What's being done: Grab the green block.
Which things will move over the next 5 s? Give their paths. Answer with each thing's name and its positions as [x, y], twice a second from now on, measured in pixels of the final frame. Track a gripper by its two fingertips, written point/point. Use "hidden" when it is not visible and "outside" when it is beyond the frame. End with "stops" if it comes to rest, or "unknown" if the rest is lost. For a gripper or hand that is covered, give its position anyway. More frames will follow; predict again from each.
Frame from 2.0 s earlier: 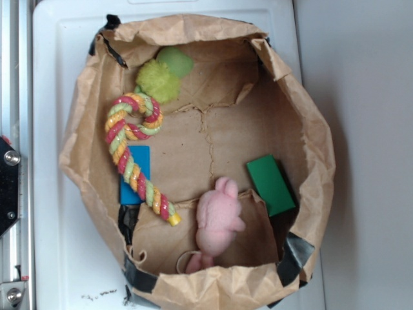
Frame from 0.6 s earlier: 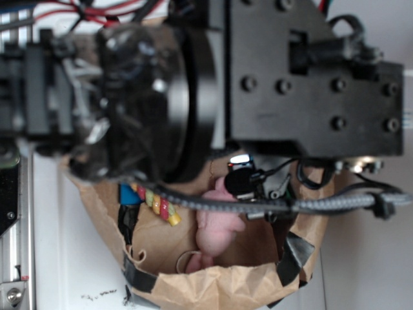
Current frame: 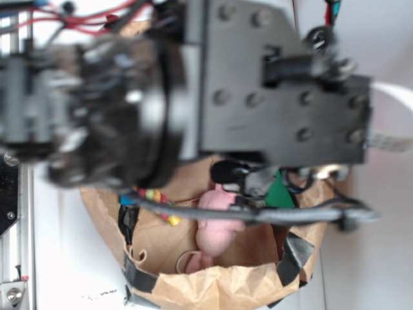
robot gripper: [242, 161]/[248, 97] [226, 179]/[253, 116] [223, 170]/[258, 116] [215, 165]/[254, 115] [208, 161]/[247, 113] [214, 170]/[252, 121] [221, 178]/[257, 129] [232, 178]/[267, 132] [236, 173]/[271, 129] [241, 176]/[277, 134] [246, 190]/[282, 149]

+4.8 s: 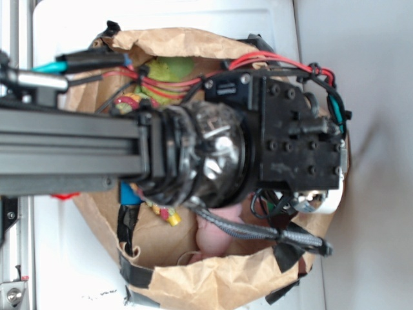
robot gripper: [245, 186]/[281, 143] [247, 194]/[285, 155] [248, 196]/[288, 159] [250, 197]/[291, 164] [250, 198]/[293, 168] [251, 197]/[292, 171] [251, 197]/[292, 173] [253, 196]/[290, 176] [256, 196]/[287, 179] [259, 198]/[287, 184] [235, 207]/[267, 196]

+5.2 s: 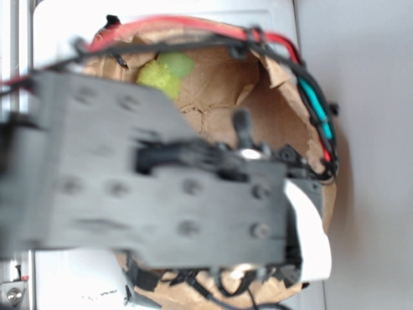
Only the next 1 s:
robot gripper: [223, 210]/[257, 200] [212, 172]/[250, 166] [209, 145]/[249, 141]

